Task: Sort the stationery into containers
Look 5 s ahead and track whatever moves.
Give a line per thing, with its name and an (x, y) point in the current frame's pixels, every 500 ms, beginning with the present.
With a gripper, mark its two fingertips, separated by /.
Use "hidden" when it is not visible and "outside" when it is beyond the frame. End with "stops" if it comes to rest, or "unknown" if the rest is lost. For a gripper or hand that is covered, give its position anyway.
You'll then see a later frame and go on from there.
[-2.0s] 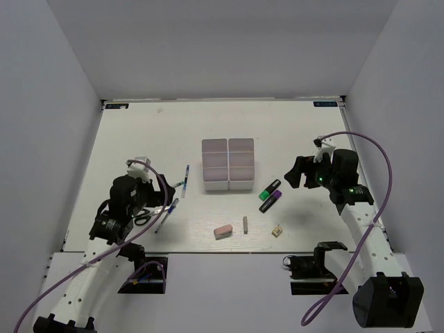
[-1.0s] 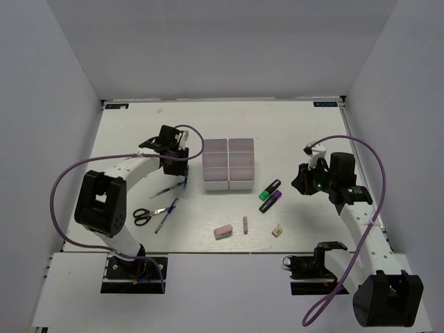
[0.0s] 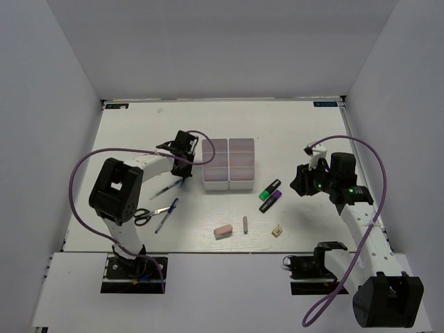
blue and white pen: (186, 175) (190, 152) (220, 130) (222, 128) (220, 137) (219, 152) stops
green-capped pen: (166, 189) (165, 188) (165, 188) (165, 188) (165, 188) (165, 188) (165, 188) (165, 188) (166, 187) (170, 180) (204, 138)
robot's left gripper: (185, 176)/(185, 176) (193, 144)/(193, 144) (224, 129)/(224, 129) (221, 128)/(221, 128) (217, 132)/(222, 136) (212, 132)/(212, 132) (176, 182)/(184, 186) (169, 183)/(177, 187) (170, 183)/(171, 183) (174, 173)/(175, 173) (208, 129)/(209, 129)
robot's right gripper: (291, 184)/(300, 180) (296, 182)/(296, 182) (295, 183)/(295, 183) (294, 183)/(295, 183) (292, 184)/(296, 183) (291, 185)/(297, 182) (286, 191)/(296, 185) (286, 191)/(296, 185) (286, 191)/(296, 185) (287, 190)/(296, 185) (291, 187)/(291, 187)

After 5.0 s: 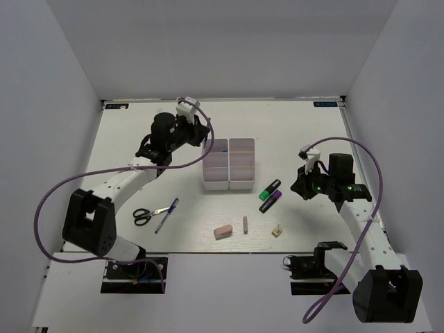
green-capped pen: (206, 135) (216, 128) (217, 144) (221, 148) stops
robot's left gripper: (208, 129)/(209, 129) (217, 122)/(218, 122) (215, 132)/(220, 135) (219, 133)/(219, 133) (163, 204)/(179, 208) (157, 201)/(175, 206) stops
robot's right gripper: (291, 187)/(291, 187) (291, 187)/(291, 187) (289, 188)/(293, 186) (288, 190)/(288, 190) (281, 201)/(278, 192) (274, 201)/(270, 192) (270, 205)/(265, 197) (271, 208)/(266, 202) (276, 208)/(272, 204) (275, 167)/(273, 162) (254, 142)/(251, 137)

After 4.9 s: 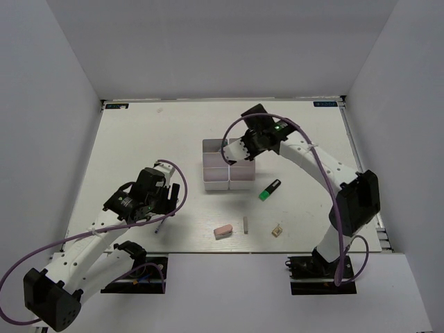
green highlighter: (270, 189) (270, 189) (270, 189) (270, 189) (270, 189) (270, 189) (271, 190) (273, 187) (271, 171) hidden hidden
robot's right gripper: (258, 142)/(255, 137) (248, 142)/(245, 137) (247, 141)/(242, 133) (272, 177)/(268, 168) (279, 208)/(272, 194) (273, 191)/(266, 179) (276, 197)/(268, 187) (277, 198)/(275, 194) (267, 152)/(266, 147) (248, 142)/(245, 137) (247, 141)/(243, 135)

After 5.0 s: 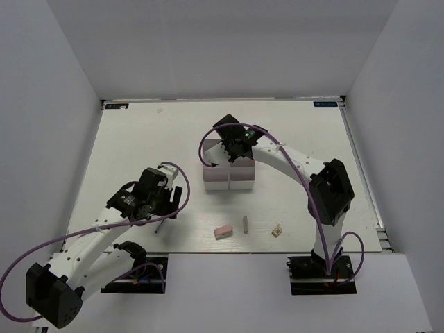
blue ballpoint pen: (166, 215) (166, 215) (166, 215) (167, 215) (167, 217) (189, 177) (212, 146) (214, 150) (221, 165) stops
robot's left gripper: (159, 205)/(177, 210) (163, 207)/(173, 210) (169, 207)/(180, 210) (172, 201)/(181, 204) (174, 201)/(174, 201) (191, 157)/(191, 157) (215, 131)/(215, 131) (217, 135)/(218, 135) (213, 135)/(224, 141) (163, 179)/(182, 180) (143, 206)/(164, 205)
robot's right gripper: (247, 141)/(243, 135) (245, 138)/(245, 138) (262, 170)/(267, 156) (267, 196)/(274, 185) (269, 198)/(277, 187) (276, 191)/(276, 191) (278, 189)/(278, 189) (276, 191)/(279, 188) (270, 198)/(279, 186) (251, 226)/(247, 211) (233, 233)/(228, 217)

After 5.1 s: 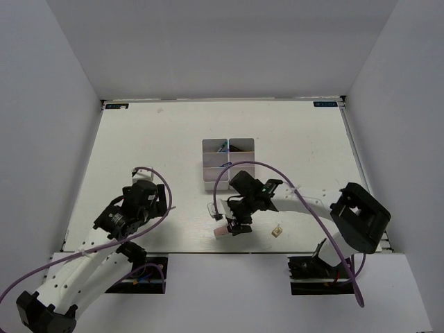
pink eraser: (223, 232) (223, 232) hidden hidden hidden hidden (243, 165) stops
black-handled scissors: (151, 214) (151, 214) (151, 214) (151, 214) (151, 214) (151, 214) (151, 214) (151, 214) (148, 215) (144, 217) (155, 202)
robot's left gripper: (142, 206)/(163, 204) (140, 206)/(161, 204) (141, 212)/(161, 211) (141, 213)/(162, 213) (141, 214)/(162, 213) (143, 213)/(146, 211) (141, 209)/(143, 207) (140, 208)/(143, 204) (137, 211)/(140, 206) (138, 209)/(138, 209) (151, 190)/(151, 190)
robot's right gripper: (232, 234)/(226, 219) (229, 232)/(227, 227) (233, 171)/(233, 165) (246, 155)/(246, 151) (248, 160)/(246, 152) (248, 161)/(248, 161) (268, 208)/(268, 202) (271, 216)/(271, 210) (272, 215)/(273, 209) (273, 214)/(274, 208) (275, 213)/(277, 207)

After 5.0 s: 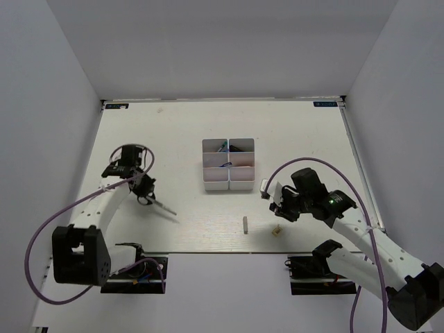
black-handled scissors: (155, 203) (200, 153) (218, 145) (220, 154) hidden hidden (225, 164) stops
small tan eraser: (277, 231) (277, 231) (277, 231) (277, 231) (277, 231) (276, 230) (275, 230) (274, 224) (257, 180) (246, 171) hidden
robot's left gripper: (151, 190)/(151, 190) (210, 137)/(210, 137) (224, 138)/(224, 138) (227, 151)/(227, 151) (222, 152)/(231, 156) (217, 159)/(232, 165) (167, 194)/(185, 199) (177, 209)/(191, 213) (199, 217)/(208, 220) (208, 221)/(218, 224) (226, 222)/(232, 225)
robot's right gripper: (275, 213)/(277, 208) (280, 204)/(280, 204) (282, 202)/(282, 202) (284, 203)/(284, 202) (280, 209)/(285, 200) (280, 234)/(278, 226) (279, 236)/(274, 226) (274, 228)/(274, 228) (255, 173)/(256, 172) (246, 179)/(248, 171) (255, 163)/(255, 163)

